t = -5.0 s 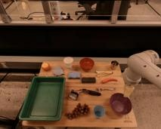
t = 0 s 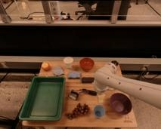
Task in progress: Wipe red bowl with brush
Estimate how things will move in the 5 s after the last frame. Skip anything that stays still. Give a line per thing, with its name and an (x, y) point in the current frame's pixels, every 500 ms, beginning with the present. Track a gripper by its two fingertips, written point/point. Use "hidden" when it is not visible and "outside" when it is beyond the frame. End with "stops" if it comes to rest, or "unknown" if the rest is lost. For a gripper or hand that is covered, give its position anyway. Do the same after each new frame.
black-handled brush: (84, 94) (84, 94) (84, 94) (84, 94) (84, 94) (84, 94) (85, 94) (86, 96) (85, 97) (81, 93) (83, 87)
robot's right gripper: (99, 101)/(93, 84) (98, 100)/(92, 85) (97, 100)/(91, 84) (97, 100)/(91, 85) (96, 100)/(90, 85) (96, 101)/(89, 86) (95, 101)/(89, 87) (93, 97)/(90, 91) (92, 92)/(92, 91) (86, 87)/(85, 86) (89, 81)/(89, 80)

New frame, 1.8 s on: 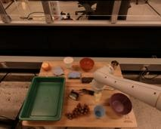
black-handled brush: (84, 94) (84, 94) (84, 94) (85, 95) (85, 96) (83, 95) (82, 89) (86, 84) (90, 79) (90, 76) (91, 74)
robot's right gripper: (96, 100)/(90, 85) (96, 100)/(89, 85) (95, 101)/(88, 86) (94, 99)/(89, 89) (93, 93)/(92, 92) (88, 89)/(88, 88) (86, 83)/(86, 82) (95, 77)/(94, 76) (97, 73)/(96, 72) (97, 71)/(96, 70) (98, 66)/(98, 65)

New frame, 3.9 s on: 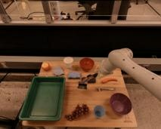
black-handled brush: (90, 80) (90, 77) (91, 74) (91, 72) (91, 69) (92, 67) (92, 65) (92, 65) (93, 65) (92, 63) (91, 60)
robot's right gripper: (96, 74)/(96, 72) (96, 72)/(96, 71) (98, 67)/(97, 66) (100, 61)/(100, 60) (100, 58)/(100, 57) (101, 60)/(101, 59) (101, 60)/(101, 59) (101, 61)/(101, 60) (101, 60)/(101, 59) (102, 59)/(102, 58) (99, 55)/(99, 54)

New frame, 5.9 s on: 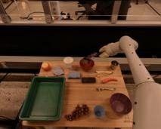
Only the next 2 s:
black-handled brush: (92, 57) (93, 58) (93, 59) (91, 60) (90, 60)
robot's right gripper: (100, 52)/(100, 51) (102, 54)/(102, 53) (100, 55)/(100, 54) (98, 55)/(98, 54) (97, 55)/(97, 54)

